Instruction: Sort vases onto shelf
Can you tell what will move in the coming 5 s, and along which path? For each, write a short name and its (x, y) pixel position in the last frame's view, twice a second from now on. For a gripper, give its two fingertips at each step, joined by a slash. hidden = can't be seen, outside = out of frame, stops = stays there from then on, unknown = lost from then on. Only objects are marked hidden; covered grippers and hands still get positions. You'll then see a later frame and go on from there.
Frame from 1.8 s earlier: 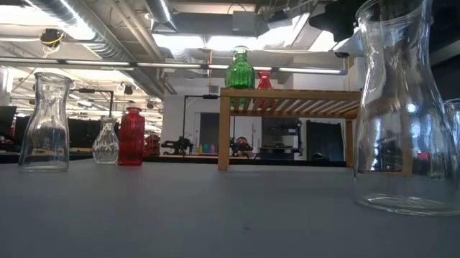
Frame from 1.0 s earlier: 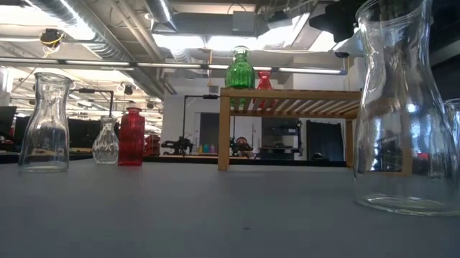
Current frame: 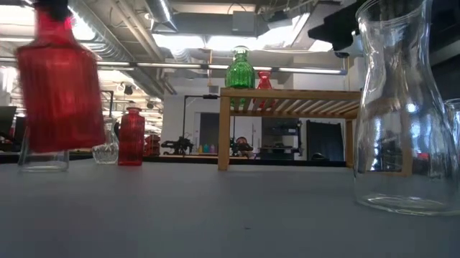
wide red ribbed vase: (60, 86) (173, 87) (201, 112) (212, 126) (222, 132) (222, 132) (222, 132) (222, 132) (222, 132) (224, 126) (230, 110)
robot's left gripper: (64, 21)/(65, 18) (179, 33)/(180, 30) (197, 63)/(199, 60) (212, 68)/(215, 64) (222, 70)/(230, 58) (204, 38)/(208, 22) (181, 79)/(185, 67) (189, 100)/(194, 90) (194, 101)/(202, 93) stops
robot's right gripper: (323, 22)/(310, 34) (317, 58)/(304, 69) (316, 65)/(304, 75) (316, 65)/(303, 75) (316, 65)/(304, 75) (316, 65)/(303, 75) (285, 71)/(276, 82) (252, 71)/(244, 84) (231, 77)/(225, 91) (208, 81)/(204, 92) (214, 80)/(212, 85)

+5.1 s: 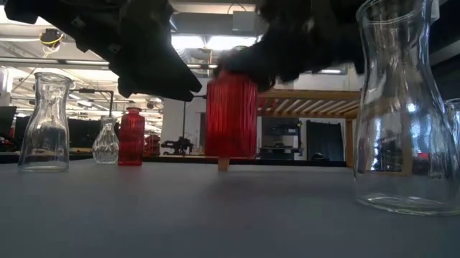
wide red ribbed vase: (231, 107) (270, 44) (285, 40) (274, 68) (271, 73) (269, 75) stops
robot's left gripper: (194, 98)/(201, 90) (193, 96)/(200, 88) (193, 96)/(200, 88) (193, 96)/(200, 88) (193, 96)/(200, 88) (193, 96)/(200, 88) (193, 96)/(200, 88) (193, 96)/(200, 88) (193, 97)/(200, 88) (194, 91)/(200, 81) (193, 38)/(199, 29)
robot's right gripper: (220, 64)/(217, 71) (262, 6)/(259, 14) (281, 13)/(282, 18) (269, 43)/(272, 46) (264, 54)/(267, 56) (261, 57)/(264, 60) (259, 58)/(263, 60) (258, 56)/(264, 60) (258, 47)/(265, 51) (290, 7)/(293, 14) outside/(325, 10)

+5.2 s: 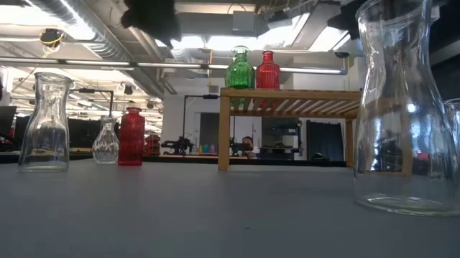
slim red ribbed vase: (132, 138) (132, 138) (132, 138) (132, 138) (130, 138) (139, 134) (158, 118) (189, 102) (199, 111) (216, 122) (222, 127)
robot's left gripper: (175, 48)/(183, 43) (144, 81)/(153, 80) (140, 98)/(149, 100) (136, 106)/(144, 109) (128, 116)/(134, 119) (138, 113)/(140, 114) (158, 90)/(160, 90) (181, 65)/(183, 62) (198, 63)/(200, 61) (218, 80)/(221, 76) (221, 80)/(228, 68)
robot's right gripper: (341, 12)/(328, 23) (339, 20)/(326, 31) (337, 26)/(325, 35) (337, 27)/(325, 35) (337, 28)/(325, 36) (337, 28)/(325, 36) (337, 28)/(325, 36) (336, 25)/(324, 34) (338, 30)/(326, 39) (339, 33)/(326, 41) (341, 28)/(323, 42)

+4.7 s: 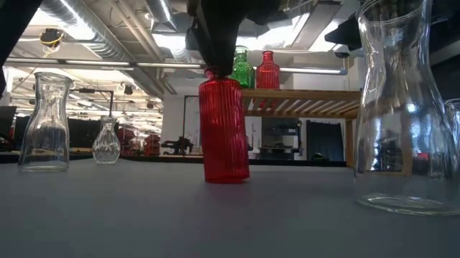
robot's left gripper: (221, 82)/(225, 76) (221, 59)/(228, 46) (206, 31)/(206, 19) (178, 62)/(182, 48) (182, 115)/(187, 107) (186, 117)/(192, 111) stops
robot's right gripper: (338, 29)/(325, 38) (339, 26)/(320, 43) (340, 22)/(320, 41) (317, 45)/(301, 63) (266, 51)/(253, 73) (232, 61)/(225, 84) (221, 71)/(217, 87) (219, 77)/(217, 84) (220, 72)/(218, 80) (219, 60)/(215, 77) (204, 74)/(202, 88)

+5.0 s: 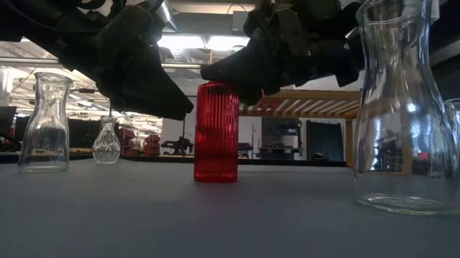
slim red ribbed vase: (216, 128) (224, 127) (250, 92) (274, 49) (278, 49) (272, 63) stops
robot's left gripper: (186, 117)/(192, 110) (186, 117)/(192, 110) (187, 116)/(193, 109) (188, 117)/(195, 110) (188, 117)/(195, 109) (188, 117)/(195, 110) (188, 117)/(195, 110) (188, 117)/(195, 110) (188, 118)/(194, 111) (189, 116)/(196, 108) (200, 102)/(207, 90)
robot's right gripper: (204, 74)/(202, 88) (206, 75)/(205, 82) (238, 30)/(235, 40) outside (271, 19)/(273, 25) (264, 35)/(267, 40) (264, 37)/(267, 41) (262, 35)/(267, 42) (262, 24)/(267, 30) outside outside/(408, 13)

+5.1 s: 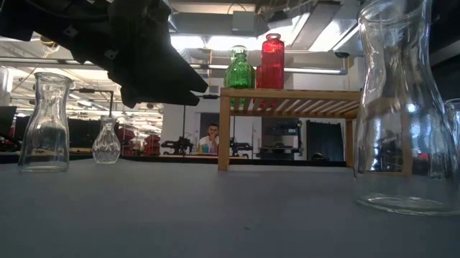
clear glass vase: (454, 136) (454, 136) (454, 136) (455, 135) (445, 112) (390, 39) (343, 32) (365, 101) (385, 134) (381, 137) (379, 138)
robot's right gripper: (432, 6)/(422, 26) outside outside/(457, 104) outside (450, 88)/(450, 89) (404, 23)/(404, 23) outside (370, 74)/(369, 74) (381, 107)/(380, 108) (389, 105)/(375, 108) (386, 57)/(371, 68)

